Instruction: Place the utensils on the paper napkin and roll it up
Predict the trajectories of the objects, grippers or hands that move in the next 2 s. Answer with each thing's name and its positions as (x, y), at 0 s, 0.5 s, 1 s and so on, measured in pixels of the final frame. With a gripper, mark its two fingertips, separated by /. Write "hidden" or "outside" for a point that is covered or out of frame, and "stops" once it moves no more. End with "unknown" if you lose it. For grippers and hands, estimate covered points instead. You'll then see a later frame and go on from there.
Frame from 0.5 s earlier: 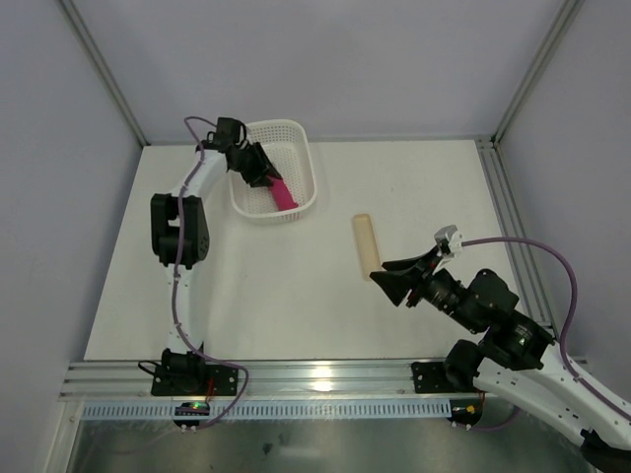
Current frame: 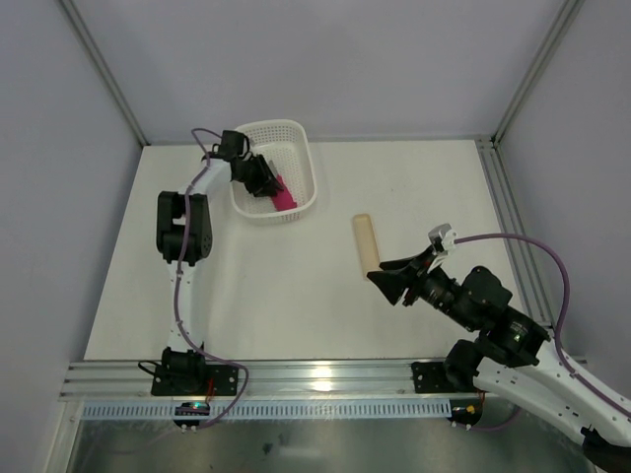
robot's left gripper: (278, 195)/(284, 191) (277, 180)/(285, 173) (294, 221)/(322, 221) (274, 249)/(299, 253) (275, 248)/(299, 252)
robot's right gripper: (368, 272)/(379, 264) (366, 269)/(386, 256) (378, 251)/(409, 247) (378, 255)/(409, 254) (385, 254)/(416, 253)

